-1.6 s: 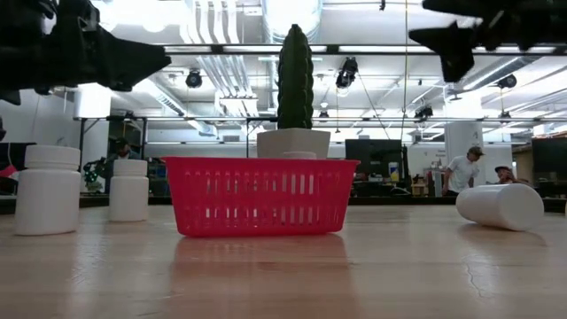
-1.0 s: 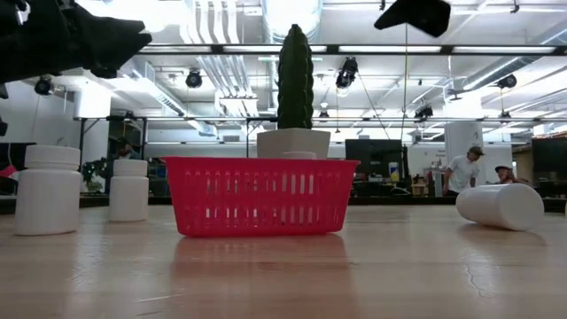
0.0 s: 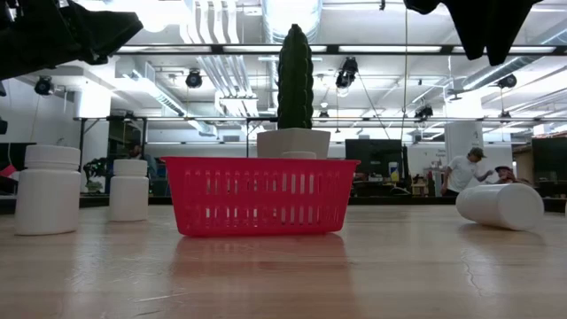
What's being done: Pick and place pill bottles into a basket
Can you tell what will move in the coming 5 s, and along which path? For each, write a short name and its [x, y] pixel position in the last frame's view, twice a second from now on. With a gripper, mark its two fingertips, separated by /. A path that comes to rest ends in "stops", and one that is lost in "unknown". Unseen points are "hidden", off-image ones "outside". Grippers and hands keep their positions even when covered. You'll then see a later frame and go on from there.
white pill bottle: [500, 206] [500, 206] [500, 206] [500, 206] [500, 206] [489, 206] [454, 191] [384, 116] [350, 79] [315, 50] [299, 58]
robot's left gripper: [144, 27]/[140, 23] [144, 27]/[141, 23] [144, 27]/[141, 23] [147, 32]/[143, 28] [150, 35]/[146, 33] [150, 36]/[146, 33] [150, 36]/[146, 33] [151, 44]/[150, 42] [151, 43]/[150, 41] [154, 54]/[148, 57] [159, 64]/[147, 79]
robot's right gripper: [474, 61]/[495, 66] [463, 68]/[493, 73] [469, 114]/[505, 111] [486, 142]/[524, 134] [488, 163]/[528, 161] [472, 229]/[514, 232] [462, 224]/[485, 225] [367, 130]/[381, 130] [336, 97]/[349, 92] [313, 69]/[322, 60] [297, 78]/[303, 69]

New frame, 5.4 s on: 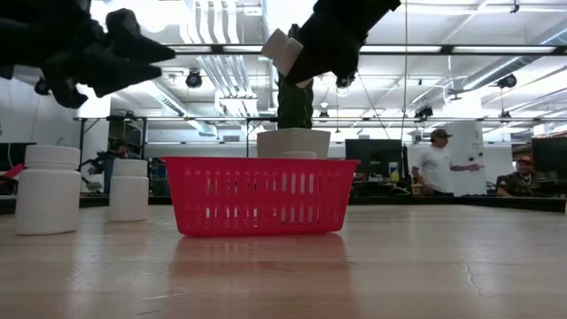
white pill bottle: [289, 59] [286, 63] [261, 71] [241, 77] [240, 73] [234, 68] stops
robot's left gripper: [174, 61]/[161, 78] [204, 41]/[192, 65] [226, 34]/[216, 56] [233, 41]/[222, 65] [234, 45]/[222, 69] [234, 49]/[222, 73] [234, 47]/[223, 72] [234, 50]/[225, 70] stops
robot's right gripper: [289, 79]/[294, 72] [286, 84]/[291, 76] [267, 107]/[269, 97] [245, 99]/[249, 88] [239, 95]/[244, 85] [235, 91]/[239, 81] [234, 89]/[238, 79] [233, 88]/[238, 78] [234, 88]/[238, 79] [233, 89]/[238, 78] [259, 102]/[266, 85]

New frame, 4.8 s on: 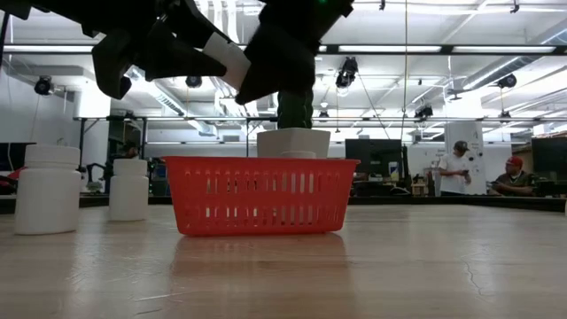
white pill bottle: [232, 65] [231, 70] [228, 75] [219, 78] [237, 121] [255, 129] [273, 134] [283, 138] [288, 153] [290, 161] [289, 165]
robot's left gripper: [233, 50]/[226, 67] [231, 57]/[222, 74] [229, 60]/[217, 76] [226, 66]/[207, 80] [249, 106]/[221, 123] [265, 108]/[233, 126] [284, 119]/[255, 138] [294, 117]/[266, 135] [302, 148]/[273, 168] [300, 145]/[271, 165] [302, 145]/[267, 168]
robot's right gripper: [238, 98]/[247, 81] [287, 89]/[294, 77] [317, 88]/[327, 78] [317, 61]/[327, 59] stops

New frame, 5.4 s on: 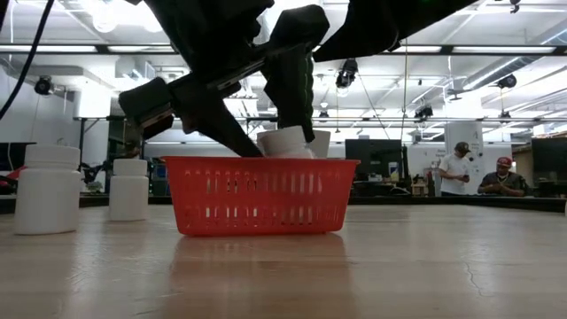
white pill bottle: [290, 172] [293, 176] [297, 181] [300, 185] [303, 186] [307, 186] stops
robot's left gripper: [307, 141]/[271, 167] [314, 135]/[280, 162] [315, 136]/[282, 163] [316, 136]/[283, 163] [324, 127]/[294, 155] [311, 98]/[281, 124] [253, 19]/[227, 32] outside outside outside outside
robot's right gripper: [314, 58]/[324, 56] [314, 58]/[324, 57] [314, 58]/[324, 57] [314, 58]/[324, 57] [314, 58]/[324, 57] [314, 58]/[324, 57] [309, 51]/[315, 53] [368, 13]/[361, 43] outside outside outside

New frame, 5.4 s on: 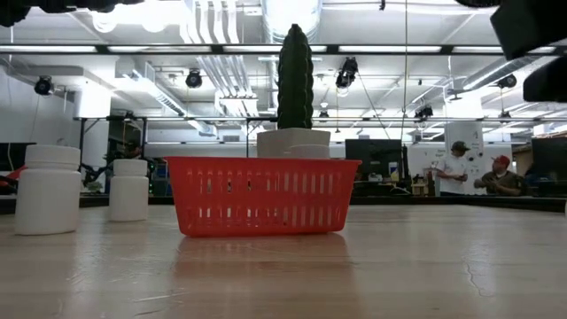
white pill bottle: hidden [565, 212] [503, 121] [427, 75] [352, 46] [289, 25] [276, 41] [265, 38] stops
robot's left gripper: outside outside outside outside outside/[187, 4] [233, 28]/[224, 45] [248, 34]/[238, 48] [251, 40]/[240, 53] [253, 32]/[242, 43] [257, 17]/[247, 25] [256, 19]/[247, 26]
robot's right gripper: outside outside outside/[541, 149] [371, 35]/[375, 29] [317, 23]/[322, 14] [292, 38]/[296, 33] [284, 44]/[286, 39] [267, 54]/[270, 49] [265, 53]/[269, 49] stops

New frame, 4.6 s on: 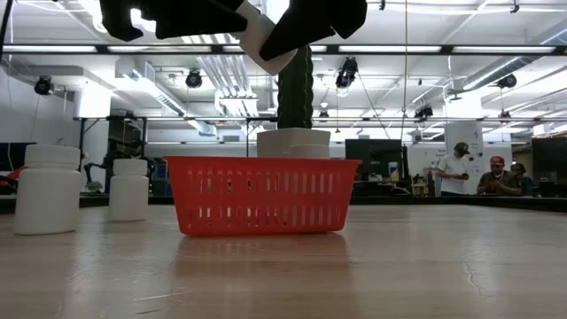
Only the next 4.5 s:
white pill bottle: [263, 38] [261, 37] [261, 37] [245, 64] [241, 89] [247, 113] [244, 126] [237, 137] [246, 161] [251, 179]
robot's left gripper: [257, 17]/[247, 25] [255, 20]/[248, 26] [255, 20]/[247, 27] [245, 45]/[236, 53] [241, 64]/[229, 70] [257, 95]/[244, 103] [247, 104]/[231, 110] [245, 122]/[228, 128] [256, 141]/[239, 149] [259, 141]/[237, 152]
robot's right gripper: [265, 53]/[268, 49] [262, 51]/[266, 47] [262, 53]/[267, 47] [308, 51]/[314, 43] [331, 53]/[339, 45] outside outside stops

